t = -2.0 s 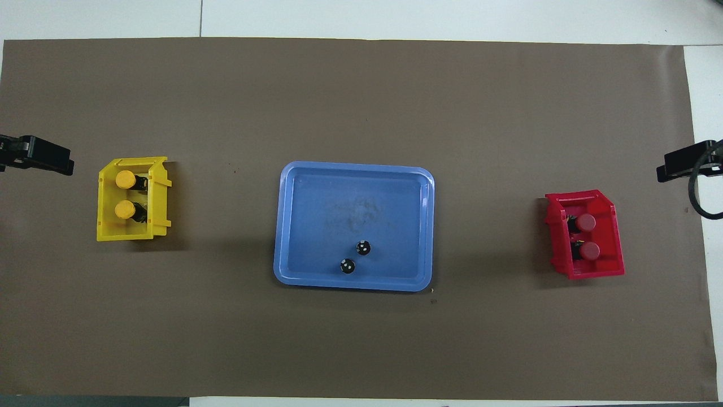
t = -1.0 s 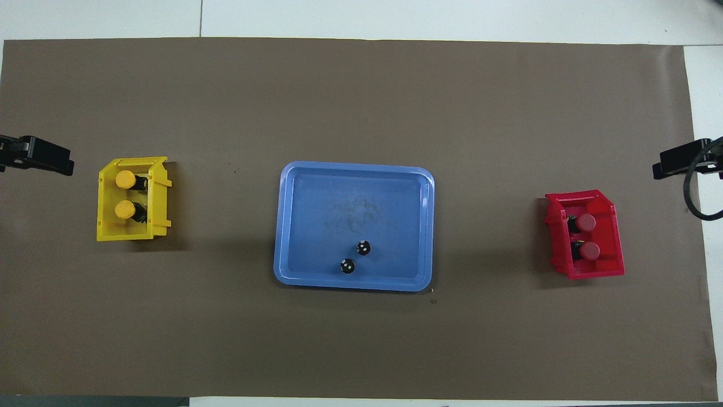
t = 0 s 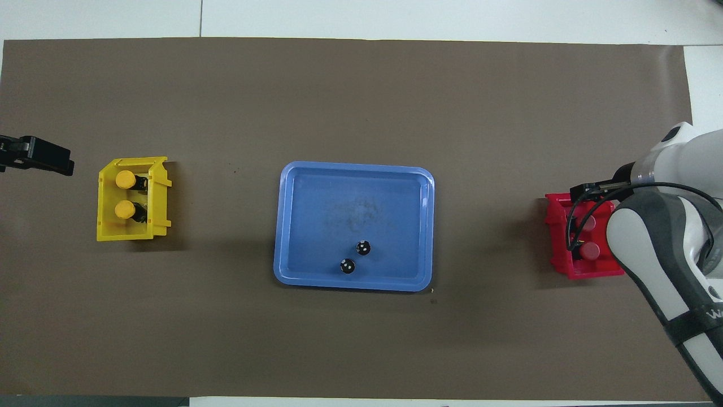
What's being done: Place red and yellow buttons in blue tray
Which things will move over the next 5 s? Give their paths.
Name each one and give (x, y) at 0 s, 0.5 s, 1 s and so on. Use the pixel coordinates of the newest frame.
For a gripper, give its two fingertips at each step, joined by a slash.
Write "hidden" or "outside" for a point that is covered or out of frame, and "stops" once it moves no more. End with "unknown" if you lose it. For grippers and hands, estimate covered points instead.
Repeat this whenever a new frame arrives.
red push button: (582, 223) (582, 223) (582, 223) (582, 223) (583, 222) (581, 208) (571, 173) hidden hidden hidden (354, 194)
yellow push button: (131, 181) (131, 181) (131, 181) (131, 181) (131, 181) (131, 181) (131, 181) (131, 181) (130, 179) (132, 165) (234, 170)
robot's left gripper: (65, 167)/(0, 164) (65, 167)/(0, 164) (64, 168)/outside (64, 168)/outside (55, 168)/outside (61, 161)/(9, 160) (105, 172)/(69, 172) (132, 172)/(101, 172) (138, 176)/(110, 176) (121, 156)/(101, 156) (270, 170)/(249, 171)
robot's right gripper: (605, 193)/(573, 196) (596, 206)/(567, 208) (597, 213)/(569, 215) (596, 214)/(568, 216) (592, 217)/(568, 219) (600, 212)/(582, 214) (529, 172)/(508, 173) (371, 195)/(352, 194) (363, 191)/(343, 189) (419, 154)/(374, 147) (566, 200)/(518, 202)

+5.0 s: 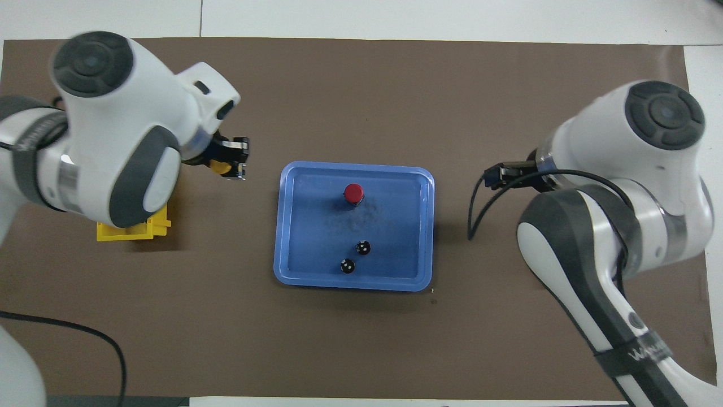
red push button: hidden (585, 250) (585, 250) (585, 250) (585, 250) (587, 249) (588, 242) (547, 199) (410, 194) (399, 199) (399, 202)
yellow push button: (227, 167) (307, 193) hidden (322, 199) stops
yellow push button: hidden hidden (130, 210) (130, 210) (130, 210) (130, 210) (130, 210) (130, 210) (128, 207) (105, 186) (222, 188)
robot's left gripper: (257, 167)/(236, 167) (310, 185)/(291, 187) (335, 197)/(306, 200) (266, 182)/(221, 186) (146, 167)/(97, 167) (125, 188)/(89, 189) (133, 204)/(100, 205) (138, 206)/(107, 206) (128, 202)/(109, 203) (114, 165)/(91, 167) (274, 177)/(254, 178)
robot's right gripper: (557, 193)/(509, 194) (619, 229)/(578, 234) (610, 236)/(579, 242) (605, 239)/(579, 243) (601, 243)/(576, 247) (597, 246)/(577, 250) (608, 237)/(589, 240) (539, 189)/(517, 191) (417, 189)/(397, 188) (409, 196)/(391, 195) (419, 201)/(393, 200)

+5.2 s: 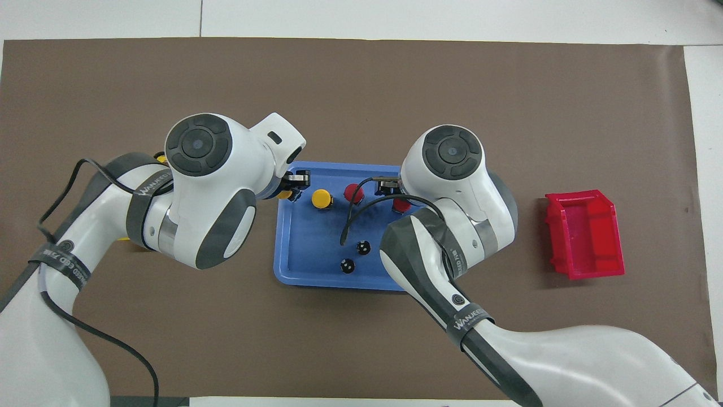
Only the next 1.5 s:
yellow push button: (287, 192) (295, 203) stops
robot's left gripper: (291, 184)/(272, 184) (300, 196)/(282, 197) (304, 196)/(276, 198) (284, 187)/(246, 190)
robot's right gripper: (429, 196)/(391, 193) (493, 171)/(444, 161) (607, 157)/(549, 148) outside/(677, 164)

